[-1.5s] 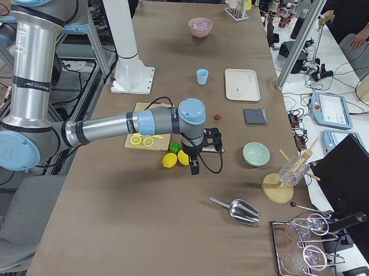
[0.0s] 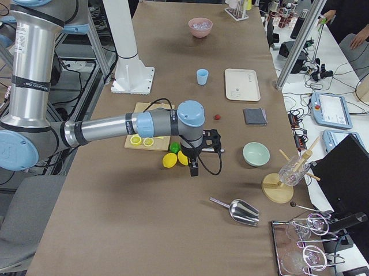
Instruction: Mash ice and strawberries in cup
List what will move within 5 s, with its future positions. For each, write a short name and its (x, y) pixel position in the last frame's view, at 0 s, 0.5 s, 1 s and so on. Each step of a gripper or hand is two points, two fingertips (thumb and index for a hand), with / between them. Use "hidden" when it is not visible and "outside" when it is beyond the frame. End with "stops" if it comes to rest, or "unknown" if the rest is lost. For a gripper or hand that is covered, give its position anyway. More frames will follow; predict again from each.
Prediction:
hand on the right: (352, 40)/(350, 47) (353, 39)/(350, 46) (353, 38)/(350, 44) (353, 36)/(351, 43) (354, 35)/(351, 43) stops
robot's left gripper: outside outside outside outside outside outside outside outside outside outside outside/(207, 4)

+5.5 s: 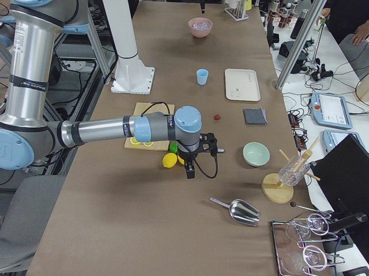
robot's left gripper: (202, 10)/(203, 16) (197, 19)/(198, 25) (195, 23)/(196, 28) (194, 25)/(195, 30) (195, 26)/(195, 30) (195, 28)/(195, 29) (197, 24)/(197, 25) (205, 22)/(206, 23) (207, 37)/(207, 38) (201, 55)/(202, 56) (200, 68)/(200, 70)

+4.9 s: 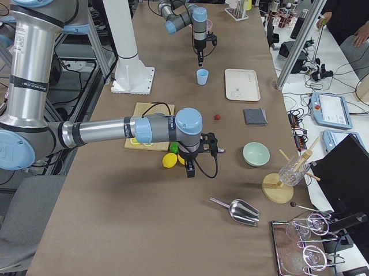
robot's left gripper: (200, 67)/(201, 68) (199, 70)/(200, 72) (201, 70)/(201, 73) (206, 49)/(204, 56) (210, 27)/(204, 34) (205, 16)/(198, 22) (203, 19)/(196, 23) (200, 22)/(195, 25) (199, 24)/(194, 27) (198, 25)/(193, 28) (197, 27)/(194, 29)

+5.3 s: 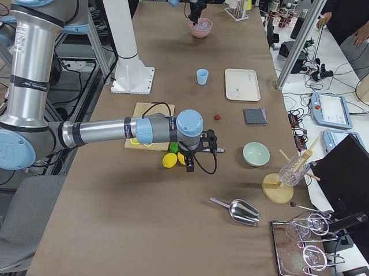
clear ice cube: (195, 26) (198, 23) (201, 22) (200, 40) (199, 52) (199, 60) (199, 68) hidden hidden hidden hidden
robot's left gripper: (196, 27)/(194, 28) (197, 23)/(196, 24) (202, 23)/(201, 24) (202, 41)/(201, 42) (198, 58)/(197, 59) (200, 67)/(199, 69) (200, 70)/(200, 71) (202, 70)/(202, 74) (206, 60)/(204, 67) (210, 39)/(207, 45) (206, 18)/(205, 25)

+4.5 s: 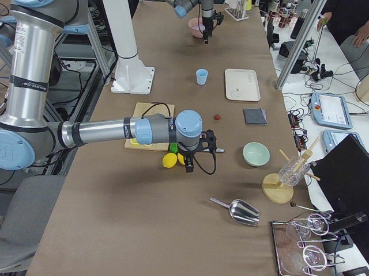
clear ice cube: hidden hidden (205, 25) (205, 25) (205, 25) (205, 25) (205, 25) (205, 25) (206, 25) (208, 32) (211, 39)
robot's left gripper: (210, 39)/(207, 45) (206, 18)/(205, 25) (202, 16)/(206, 21) (201, 19)/(206, 24) (201, 21)/(206, 26) (203, 23)/(208, 27) (203, 23)/(208, 28) (203, 25)/(207, 29) (204, 24)/(207, 27) (209, 18)/(211, 21) (214, 31)/(216, 34)

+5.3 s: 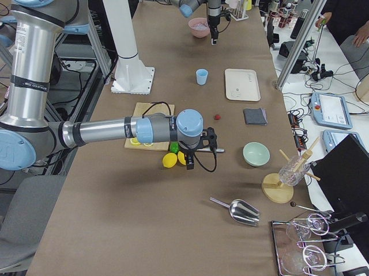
clear ice cube: (213, 44) (210, 55) (206, 66) (204, 74) hidden hidden hidden hidden hidden hidden hidden
robot's left gripper: (213, 43)/(214, 47) (210, 63)/(211, 66) (205, 70)/(206, 73) (204, 68)/(205, 74) (213, 50)/(213, 56) (215, 31)/(213, 37) (216, 23)/(214, 29) (216, 23)/(214, 29) (217, 22)/(214, 29) (216, 22)/(214, 29) (218, 19)/(215, 26)
robot's right gripper: (186, 145)/(189, 165) (186, 146)/(189, 166) (186, 147)/(188, 166) (186, 146)/(189, 165) (204, 127)/(207, 145) (212, 108)/(216, 121) (213, 109)/(218, 120) (216, 110)/(220, 118) (218, 114)/(220, 119) (218, 115)/(220, 120) (221, 101)/(222, 105)

